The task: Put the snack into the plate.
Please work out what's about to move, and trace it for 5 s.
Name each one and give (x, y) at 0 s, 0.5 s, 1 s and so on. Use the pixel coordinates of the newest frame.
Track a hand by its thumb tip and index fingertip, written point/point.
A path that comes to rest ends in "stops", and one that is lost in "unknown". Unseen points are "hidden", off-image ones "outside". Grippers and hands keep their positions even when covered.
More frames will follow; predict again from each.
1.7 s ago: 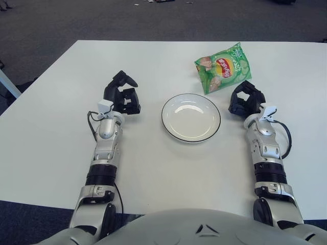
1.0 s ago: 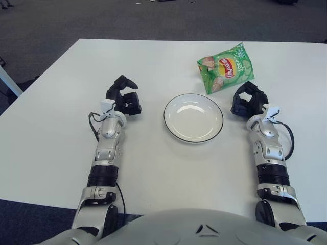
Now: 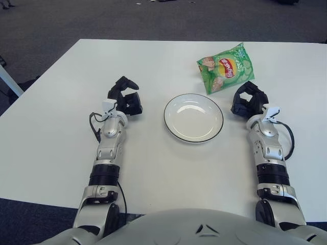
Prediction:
left robot hand: (136, 92)/(138, 89) (138, 92)/(140, 88) (140, 92)/(142, 88) stops
right robot hand: (236, 95)/(237, 93) (239, 84)/(240, 82) (242, 73)/(244, 71) (246, 62)/(247, 60) (250, 50)/(251, 48) (246, 44)/(248, 39) (236, 50)/(240, 38) (231, 61)/(229, 37) (229, 67)/(222, 36) (227, 73)/(218, 42) (225, 82)/(214, 55)

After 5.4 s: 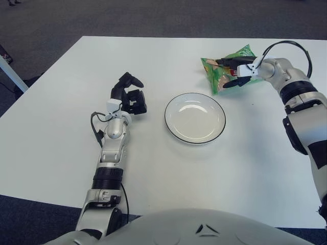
green bag of chips: (231, 70) (236, 74) (237, 74) (236, 76) (237, 77) (239, 77) (242, 77) (249, 78) stops
right robot hand: (223, 86)/(215, 61) (224, 87)/(221, 63) (225, 88)/(221, 65) (226, 89)/(219, 68) (228, 89)/(220, 69) (229, 90)/(223, 69) (230, 90)/(226, 69) (235, 79)/(229, 62) (237, 67)/(226, 48) (238, 69)/(226, 51) (242, 68)/(234, 49)

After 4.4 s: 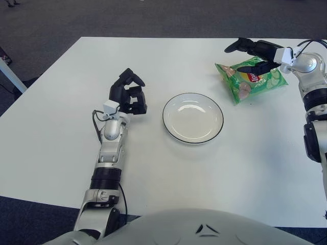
right robot hand: (237, 69)/(225, 51) (241, 68)/(233, 49) (245, 67)/(241, 48) (249, 66)/(249, 46) (247, 77)/(245, 56) (245, 89)/(240, 65) (245, 89)/(242, 67) (246, 87)/(245, 66) (247, 84)/(249, 65) (250, 83)/(250, 64) (249, 79)/(249, 59)

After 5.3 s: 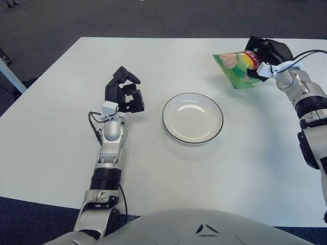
green bag of chips: (245, 66) (239, 50) (226, 49) (212, 54) (210, 62) (209, 73) (216, 95) (221, 107) (212, 114) (201, 120) (198, 121)
right robot hand: (247, 72)/(246, 52) (245, 58)/(243, 33) (236, 59)/(228, 30) (226, 64)/(212, 34) (226, 71)/(207, 43) (228, 79)/(202, 54) (237, 96)/(203, 77) (242, 105)/(206, 88) (235, 110)/(204, 92) (226, 115)/(200, 94) (222, 114)/(197, 93)

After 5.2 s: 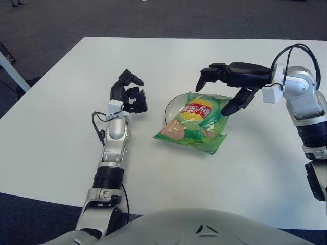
green bag of chips: (198, 121) (198, 121) (198, 121) (198, 121) (198, 121) (197, 121) (196, 120) (196, 120) (195, 121) (192, 122) (189, 122)
left robot hand: (143, 90)/(144, 85) (143, 90)/(144, 85) (143, 90)/(144, 85) (142, 89)/(143, 85) (140, 89)/(141, 84) (138, 88)/(139, 84) (136, 88)/(137, 85) (135, 89)/(136, 85) stops
right robot hand: (222, 113)/(196, 91) (222, 110)/(196, 87) (218, 96)/(198, 71) (217, 82)/(205, 58) (221, 77)/(217, 59) (228, 77)/(229, 68) (232, 79)/(239, 78) (235, 88)/(243, 85) (232, 95)/(239, 91) (229, 101)/(232, 96) (227, 105)/(230, 99)

